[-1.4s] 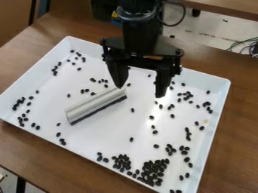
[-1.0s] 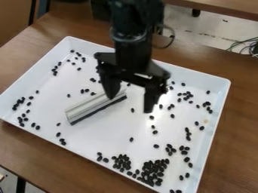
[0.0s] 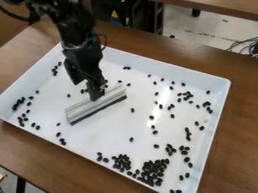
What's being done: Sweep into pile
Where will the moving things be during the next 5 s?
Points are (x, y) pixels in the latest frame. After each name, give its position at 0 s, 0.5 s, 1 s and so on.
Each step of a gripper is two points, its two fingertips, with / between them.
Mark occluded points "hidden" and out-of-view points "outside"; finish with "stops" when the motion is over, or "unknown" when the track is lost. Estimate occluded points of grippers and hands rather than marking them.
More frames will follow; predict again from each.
silver aluminium sweeper bar: (96, 105) (93, 103) (91, 101) (88, 94) (67, 67) (57, 60) (60, 64) (66, 68) (94, 83) (139, 93) (187, 111)
black beans: (131, 127) (131, 127) (131, 127) (131, 127) (131, 127) (131, 127) (131, 127) (132, 127) (133, 128) (139, 130) (149, 135)
black robot gripper: (76, 85)/(94, 101) (77, 91)/(91, 105) (77, 97)/(88, 109) (76, 97)/(85, 107) (56, 72)/(68, 79) (45, 65)/(59, 71) (47, 68)/(61, 76) (53, 71)/(67, 79) (81, 84)/(93, 92) (126, 96)/(139, 102) (171, 116)/(185, 127)

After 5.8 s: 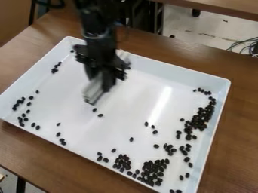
silver aluminium sweeper bar: (106, 77) (51, 71) (29, 70) (31, 70) (31, 67) (36, 66) (45, 73) (62, 79) (96, 88) (152, 110) (144, 108)
black robot gripper: (92, 83)/(106, 91) (37, 75)/(51, 83) (17, 74)/(29, 82) (19, 74)/(31, 82) (19, 71)/(31, 79) (24, 70)/(37, 78) (32, 77)/(46, 85) (49, 82)/(62, 90) (83, 91)/(96, 99) (138, 114)/(151, 123) (130, 112)/(143, 121)

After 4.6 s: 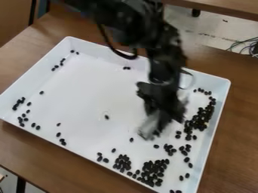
silver aluminium sweeper bar: (164, 116) (140, 105) (116, 95) (52, 92) (32, 83) (25, 95) (25, 97) (54, 98) (108, 120) (154, 144) (150, 131)
black beans: (152, 136) (152, 137) (153, 137) (153, 137) (153, 137) (153, 137) (153, 137) (153, 137) (155, 138) (157, 139) (158, 139)
black robot gripper: (150, 120)/(162, 129) (126, 110)/(138, 119) (102, 100)/(114, 109) (39, 95)/(51, 104) (20, 87)/(31, 95) (14, 98)/(26, 107) (15, 102)/(28, 111) (42, 102)/(55, 111) (93, 130)/(107, 139) (136, 158)/(152, 168) (133, 141)/(149, 150)

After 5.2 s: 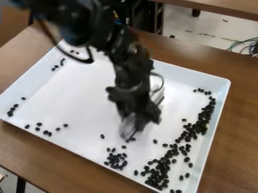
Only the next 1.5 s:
silver aluminium sweeper bar: (142, 113) (151, 101) (153, 100) (153, 100)
black robot gripper: (126, 121)/(140, 131) (135, 111)/(150, 119) (130, 117)/(152, 128) (106, 96)/(135, 109)

